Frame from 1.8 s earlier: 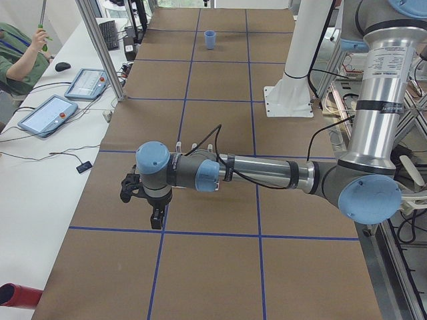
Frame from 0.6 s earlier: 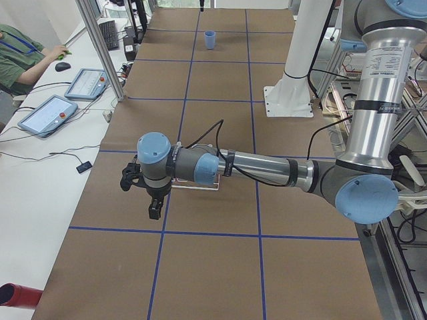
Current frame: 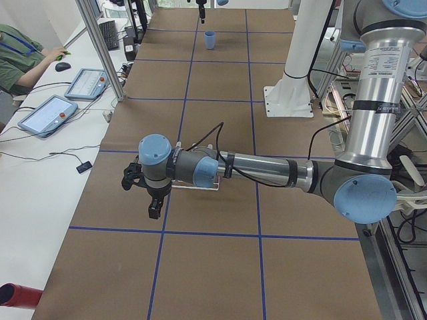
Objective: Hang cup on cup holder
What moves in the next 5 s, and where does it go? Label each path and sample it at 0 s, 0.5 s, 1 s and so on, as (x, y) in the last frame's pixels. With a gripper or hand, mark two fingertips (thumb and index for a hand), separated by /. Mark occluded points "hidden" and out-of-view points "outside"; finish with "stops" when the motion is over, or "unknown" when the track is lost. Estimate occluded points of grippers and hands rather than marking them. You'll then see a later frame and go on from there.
light blue cup: (210, 40) (210, 40) (210, 40) (210, 40) (208, 39) (199, 33) (198, 23) (198, 14) (210, 9) (221, 8) (229, 10)
robot's left gripper: (158, 215)/(165, 193) (157, 215)/(165, 193) (157, 215)/(165, 193) (157, 215)/(165, 193) (154, 211)/(162, 189) (146, 190)/(154, 169) (144, 150)/(149, 130) (165, 112)/(168, 91) (184, 70)/(182, 50) (209, 50)/(206, 32) (222, 40)/(218, 22)
robot's right gripper: (208, 34)/(206, 29) (211, 40)/(209, 35) (213, 45)/(211, 39) (213, 45)/(212, 44) (212, 42)/(212, 41) (202, 37)/(202, 37) (197, 34)/(197, 34) (203, 24)/(203, 25) (216, 22)/(216, 22) (226, 22)/(225, 23) (231, 26)/(230, 27)

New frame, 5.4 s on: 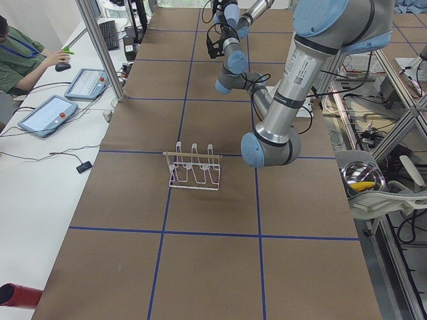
human hand on the left: (65, 52)/(70, 55) (64, 52)/(69, 55) (64, 51)/(69, 55) (64, 51)/(68, 55) (63, 51)/(68, 55) (31, 42)/(38, 45) (21, 39)/(28, 43) (19, 39)/(27, 44) (17, 39)/(25, 46) (12, 41)/(19, 46) (7, 43)/(13, 47)
robot's left gripper: (225, 34)/(221, 17) (227, 34)/(223, 17) (230, 35)/(226, 17) (232, 33)/(228, 16) (233, 33)/(229, 17) (234, 31)/(231, 18) (228, 31)/(226, 18) (206, 38)/(205, 24) (180, 60)/(180, 46) (157, 85)/(159, 72) (157, 112)/(161, 101)
robot's right gripper: (233, 32)/(233, 33) (234, 35)/(234, 36) (234, 35)/(234, 36) (233, 36)/(233, 37) (234, 36)/(233, 37) (234, 29)/(232, 40) (225, 24)/(222, 40) (200, 27)/(196, 35) (179, 26)/(177, 25) (176, 23)/(175, 16) (187, 22)/(184, 15)

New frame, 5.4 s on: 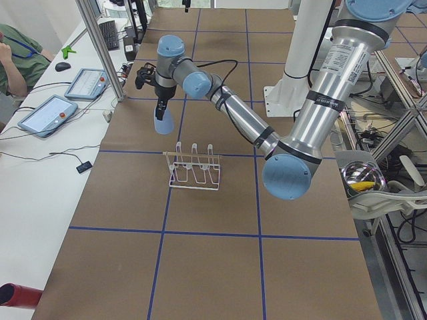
light blue cup: (164, 122) (168, 129) (172, 135) (174, 141) (176, 146) (179, 148) (181, 150) stops
human hand on the left: (3, 44)/(9, 48) (3, 44)/(8, 48) (2, 44)/(7, 48) (1, 40)/(5, 40) (1, 38)/(4, 35) outside outside outside outside outside (61, 47)/(68, 44)
robot's left gripper: (163, 124)/(166, 113) (165, 131)/(169, 120) (168, 134)/(172, 123) (170, 138)/(173, 128) (171, 145)/(174, 134) (174, 142)/(179, 127) (167, 165)/(174, 148) (165, 208)/(169, 187) (162, 236)/(166, 212) (166, 234)/(169, 209) (167, 234)/(170, 209)
robot's right gripper: (194, 24)/(192, 18) (198, 25)/(197, 20) (199, 26)/(198, 20) (199, 26)/(198, 20) (199, 25)/(197, 20) (203, 24)/(201, 19) (209, 23)/(208, 18) (212, 21)/(212, 16) (214, 19)/(215, 14) stops

